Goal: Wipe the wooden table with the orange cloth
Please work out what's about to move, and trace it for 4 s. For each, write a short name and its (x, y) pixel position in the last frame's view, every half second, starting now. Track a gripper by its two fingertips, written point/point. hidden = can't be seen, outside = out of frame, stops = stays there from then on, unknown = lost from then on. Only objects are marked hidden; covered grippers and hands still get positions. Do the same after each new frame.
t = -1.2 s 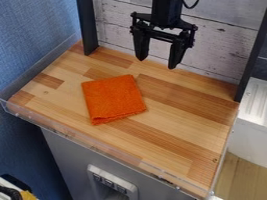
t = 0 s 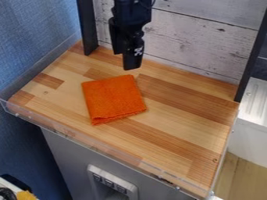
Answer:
orange cloth: (113, 99) (113, 99) (113, 99) (114, 99) (113, 96) (106, 92) (98, 89) (87, 89) (113, 99)
black robot gripper: (118, 54)/(132, 69) (116, 60)/(123, 76) (116, 70)/(117, 87) (116, 86)/(116, 99) (115, 93)/(117, 97) (108, 91)/(111, 93) (99, 88)/(102, 89) (87, 89)/(94, 91) (89, 82)/(115, 88)

